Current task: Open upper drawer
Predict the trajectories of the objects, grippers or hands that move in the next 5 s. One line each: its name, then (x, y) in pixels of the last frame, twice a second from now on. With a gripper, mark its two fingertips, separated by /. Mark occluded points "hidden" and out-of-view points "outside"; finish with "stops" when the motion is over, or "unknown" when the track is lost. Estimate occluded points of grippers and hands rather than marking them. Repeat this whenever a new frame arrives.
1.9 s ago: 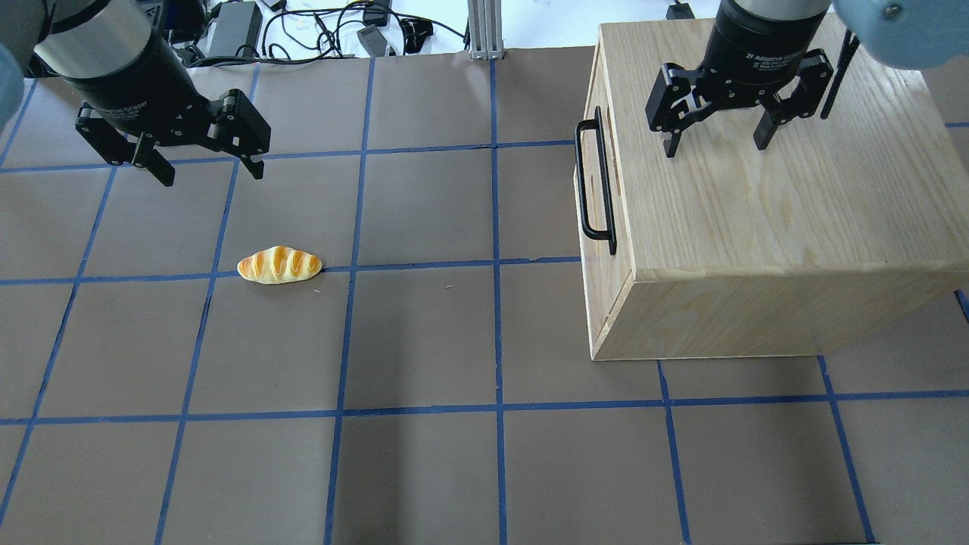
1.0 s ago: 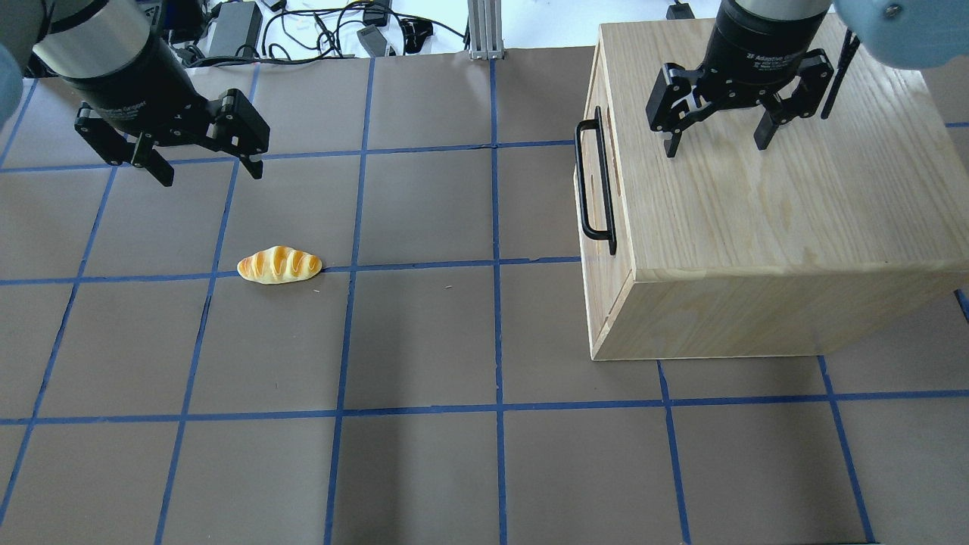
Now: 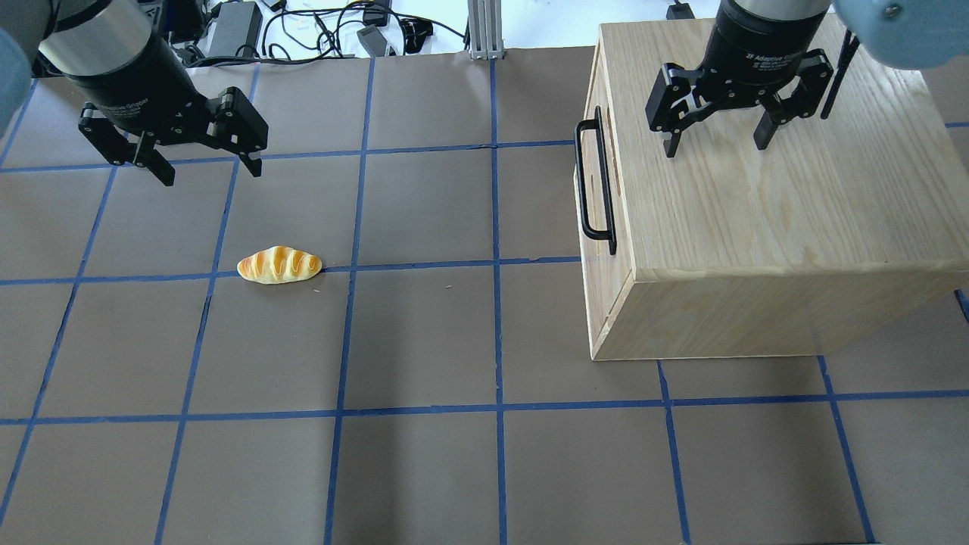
robot's left gripper: (175, 179)/(255, 171) (221, 157)/(298, 147) (346, 151)/(414, 126) (435, 147)/(501, 125) (491, 165)/(556, 148) (512, 177)/(577, 161) (520, 186)/(585, 172) (521, 191)/(585, 177) (518, 191)/(582, 178) (504, 183)/(568, 173) (496, 179)/(559, 170)

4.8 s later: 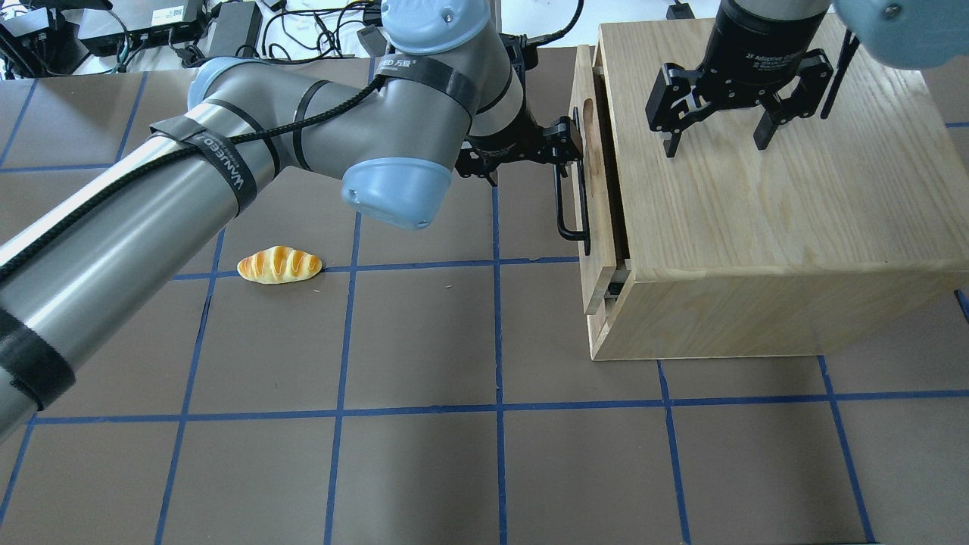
wooden drawer with black handle: (595, 185) (592, 185) (588, 184) (584, 184) (580, 183) (575, 183) (571, 183) (567, 183) (565, 183) (560, 183) (555, 183)
robot's left gripper: (498, 180)/(561, 171) (492, 177)/(556, 168) (483, 171)/(547, 165) (471, 163)/(535, 159) (459, 159)/(523, 157) (448, 152)/(511, 150) (438, 148)/(501, 148) (433, 146)/(495, 148) (425, 143)/(487, 146) (416, 140)/(478, 144) (408, 137)/(470, 143)

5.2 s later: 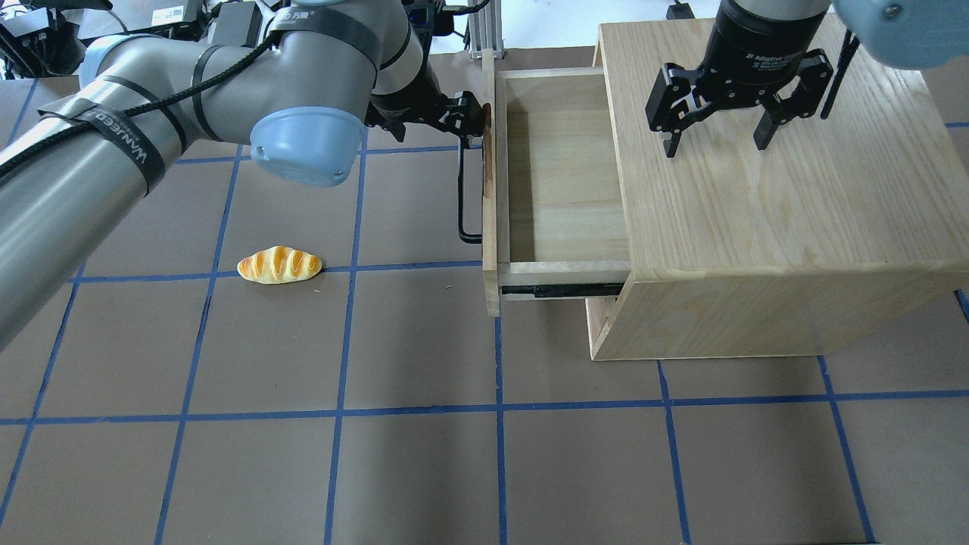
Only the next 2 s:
robot's left gripper: (404, 136)/(466, 141) (397, 133)/(458, 140) (376, 134)/(439, 140) (287, 137)/(360, 136) (182, 154)/(263, 145)

